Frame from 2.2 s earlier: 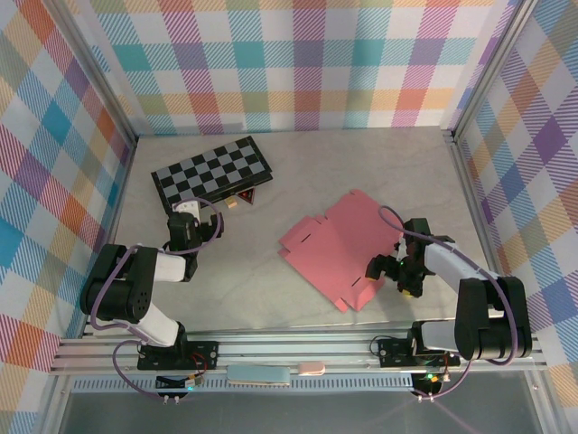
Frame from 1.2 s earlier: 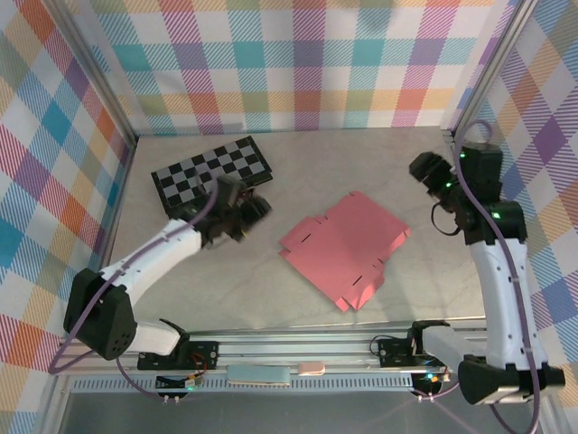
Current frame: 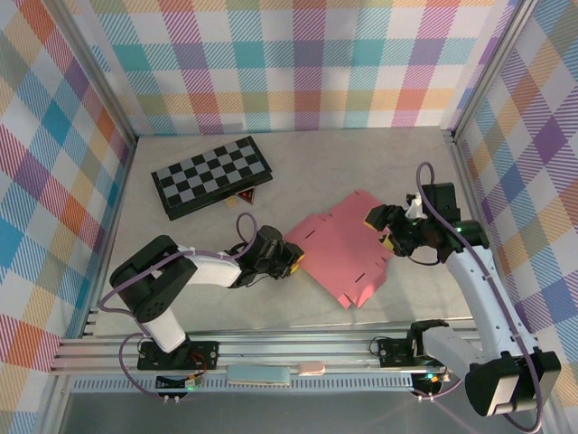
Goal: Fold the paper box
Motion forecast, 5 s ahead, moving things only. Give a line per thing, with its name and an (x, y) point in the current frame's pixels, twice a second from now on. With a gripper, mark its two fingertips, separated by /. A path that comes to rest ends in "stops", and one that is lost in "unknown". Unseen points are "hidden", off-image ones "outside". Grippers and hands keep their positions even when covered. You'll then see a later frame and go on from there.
pink and white paper box: (346, 248) (351, 221) (349, 187) (348, 187) (351, 184) (356, 171) (352, 164) (344, 175) (349, 176) (346, 192) (336, 219)
robot's left gripper: (299, 262)/(303, 255) (314, 219)/(314, 219) (318, 191)/(318, 191) (317, 193)/(317, 193) (316, 195)/(316, 194) (298, 183)/(309, 163) (274, 186)/(294, 193) (286, 166)/(306, 179) (309, 169)/(309, 170) (303, 170)/(303, 170) (289, 218)/(289, 218)
robot's right gripper: (366, 222)/(379, 238) (371, 223)/(378, 238) (350, 211)/(351, 229) (349, 199)/(349, 209) (349, 203)/(349, 205) (374, 172)/(374, 172) (376, 148)/(376, 148) (374, 158)/(374, 158) (377, 158)/(377, 158) (394, 126)/(393, 154) (346, 167)/(352, 190)

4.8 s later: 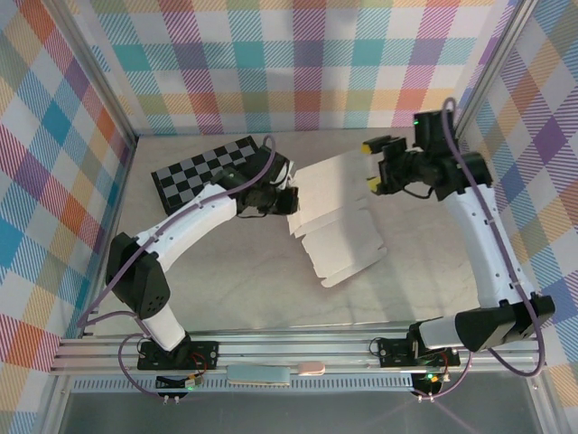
pink and white paper box: (337, 214) (334, 227) (334, 226) (333, 229) (331, 235) (336, 238) (340, 238) (340, 237) (341, 235) (347, 228) (352, 222)
robot's left gripper: (293, 206)/(293, 206) (289, 216)/(290, 216) (291, 214)/(291, 214) (291, 214)/(291, 214) (287, 217)/(288, 217) (282, 214)/(289, 215) (283, 187)/(293, 179) (297, 205)/(309, 194) (307, 202)/(318, 191) (315, 192)/(323, 184) (264, 189)/(267, 182)
robot's right gripper: (364, 152)/(368, 177) (331, 173)/(338, 192) (320, 166)/(326, 182) (318, 174)/(321, 182) (320, 186)/(321, 189) (327, 190)/(327, 190) (334, 192)/(334, 192) (335, 192)/(335, 192) (336, 190)/(336, 190) (342, 187)/(342, 187) (366, 176)/(366, 176)

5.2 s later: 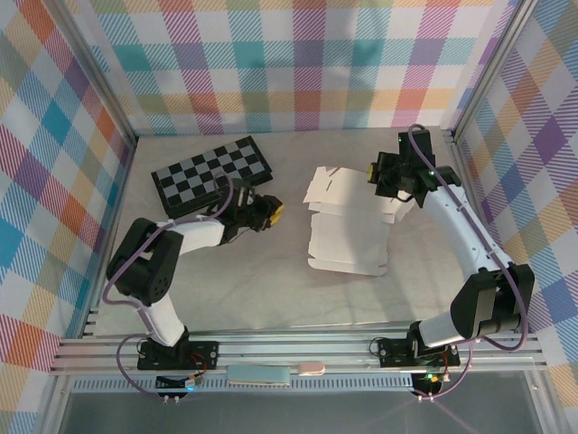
pink and white paper box: (354, 219) (355, 217) (356, 216) (359, 214) (363, 209) (368, 207) (364, 207) (357, 207) (345, 210) (333, 213) (328, 214)
robot's left gripper: (280, 213)/(283, 206) (304, 202)/(305, 197) (311, 204)/(312, 199) (316, 206)/(316, 202) (325, 203)/(325, 199) (331, 203)/(331, 199) (333, 204)/(335, 199) (321, 216)/(327, 211) (301, 228)/(311, 220) (250, 226)/(257, 219) (252, 227)/(256, 224)
robot's right gripper: (370, 174)/(370, 174) (372, 171)/(372, 171) (373, 171)/(373, 171) (375, 169)/(375, 169) (380, 160)/(380, 160) (381, 157)/(381, 157) (383, 155)/(383, 155) (363, 158)/(363, 158) (355, 166)/(355, 166) (324, 165)/(324, 165) (313, 183)/(313, 183)

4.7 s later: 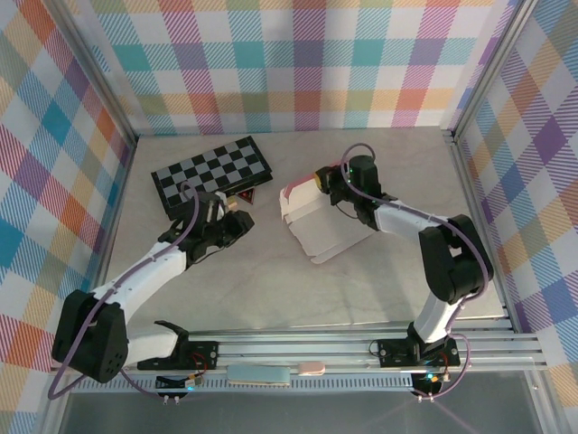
robot's left gripper: (246, 227)/(252, 222) (263, 229)/(267, 227) (271, 232)/(275, 232) (276, 226)/(283, 227) (288, 227)/(295, 229) (292, 221)/(298, 223) (294, 216)/(301, 217) (293, 212)/(300, 213) (295, 207)/(301, 207) (298, 202)/(300, 202) (299, 196)/(301, 196)
robot's right gripper: (316, 173)/(316, 173) (312, 184)/(312, 184) (315, 190)/(315, 190) (311, 187)/(311, 187) (311, 187)/(311, 187) (312, 185)/(312, 185) (312, 182)/(312, 182) (316, 184)/(316, 184) (320, 182)/(320, 182) (322, 179)/(322, 179) (324, 179)/(324, 179)

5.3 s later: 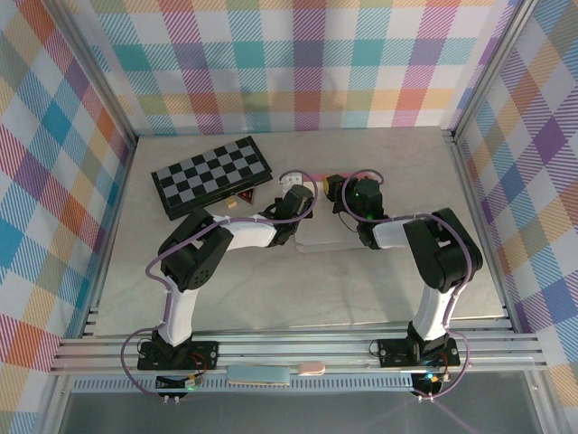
pink and white paper box: (334, 211) (332, 210) (328, 205) (324, 201) (318, 208) (312, 227) (312, 233) (312, 234) (312, 233) (313, 229) (312, 223)
robot's left gripper: (300, 196)/(300, 195) (297, 196)/(297, 196) (295, 197)/(295, 197) (281, 201)/(281, 201) (277, 203)/(277, 203) (270, 224)/(270, 224) (272, 226)/(272, 226) (273, 225)/(273, 225) (274, 224)/(274, 224) (274, 219)/(274, 219) (273, 210)/(273, 210)
robot's right gripper: (324, 179)/(324, 179) (323, 181)/(323, 181) (322, 182)/(322, 182) (328, 168)/(330, 187) (352, 162)/(361, 180) (352, 187)/(362, 198) (340, 182)/(350, 192) (338, 190)/(348, 199) (336, 192)/(342, 198) (337, 182)/(345, 193) (350, 219)/(357, 226)

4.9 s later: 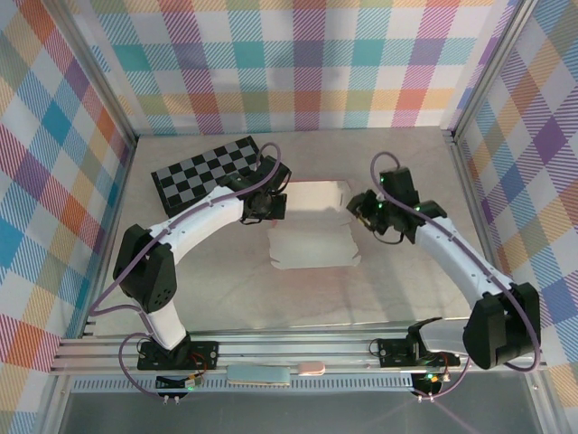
pink and white paper box: (312, 223) (313, 223) (314, 223) (313, 222) (312, 216) (315, 193) (320, 175) (325, 175) stops
robot's left gripper: (273, 210)/(273, 210) (273, 210)/(273, 210) (274, 211)/(274, 211) (275, 209)/(275, 209) (273, 209)/(273, 209) (271, 182)/(271, 182) (284, 178)/(284, 178) (289, 179)/(289, 179) stops
robot's right gripper: (350, 208)/(357, 214) (346, 219)/(354, 226) (344, 215)/(349, 219) (337, 210)/(341, 214) (330, 209)/(335, 213) (366, 134)/(372, 141) (382, 151)/(385, 156) (375, 154)/(378, 158) (368, 152)/(372, 155) (361, 156)/(367, 158) (356, 161)/(362, 161)

